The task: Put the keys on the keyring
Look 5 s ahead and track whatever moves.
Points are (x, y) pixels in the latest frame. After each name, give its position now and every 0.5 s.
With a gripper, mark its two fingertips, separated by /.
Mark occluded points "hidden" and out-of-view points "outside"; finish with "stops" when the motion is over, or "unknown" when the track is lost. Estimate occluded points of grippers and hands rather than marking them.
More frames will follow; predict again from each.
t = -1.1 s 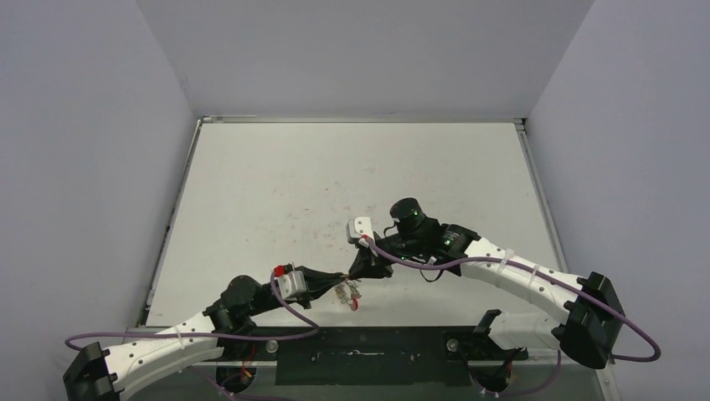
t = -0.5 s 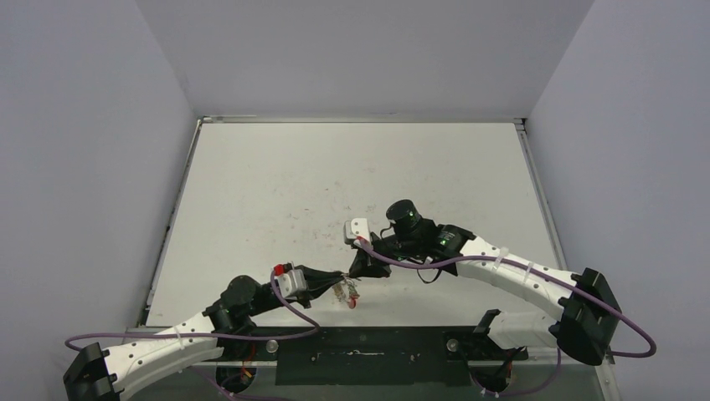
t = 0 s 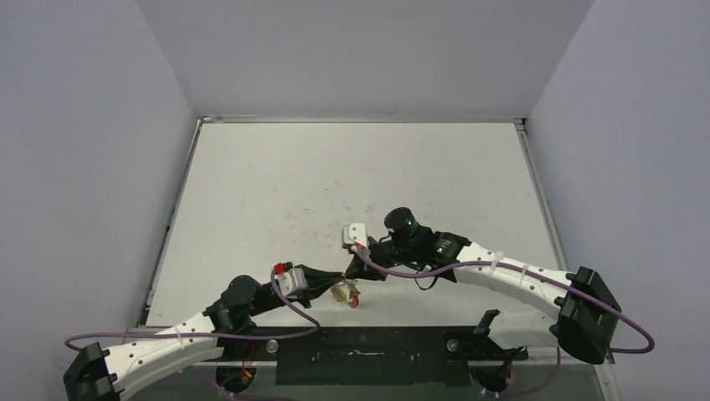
robot's left gripper: (343, 274)/(344, 276) (342, 273)/(343, 275) (342, 273)/(343, 275) (342, 273)/(343, 275) (335, 267)/(339, 277) (335, 262)/(342, 279) (346, 273)/(347, 276) (344, 273)/(345, 278) stops

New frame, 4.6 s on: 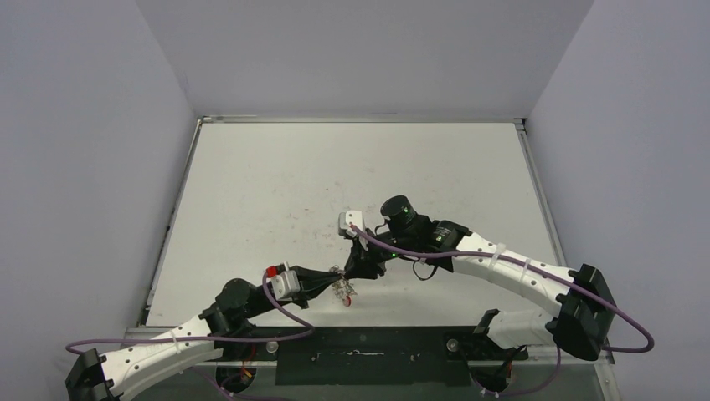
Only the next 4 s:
metal keyring with keys and red sleeve: (343, 287) (343, 293) (340, 286) (340, 279) (346, 259) (348, 250) stops
robot's left gripper: (340, 273)/(341, 275) (340, 273)/(341, 276) (339, 272)/(340, 274) (337, 261)/(338, 263) (352, 233)/(353, 235) (299, 186)/(327, 197) (237, 210)/(272, 210) (224, 222)/(256, 221) (223, 208)/(254, 206)
robot's right gripper: (344, 276)/(344, 270) (343, 279)/(342, 275) (348, 283)/(347, 267) (362, 271)/(374, 238) (376, 253)/(397, 227) (411, 224)/(442, 213) (450, 221)/(486, 222) (464, 215)/(498, 221) (458, 205)/(491, 210)

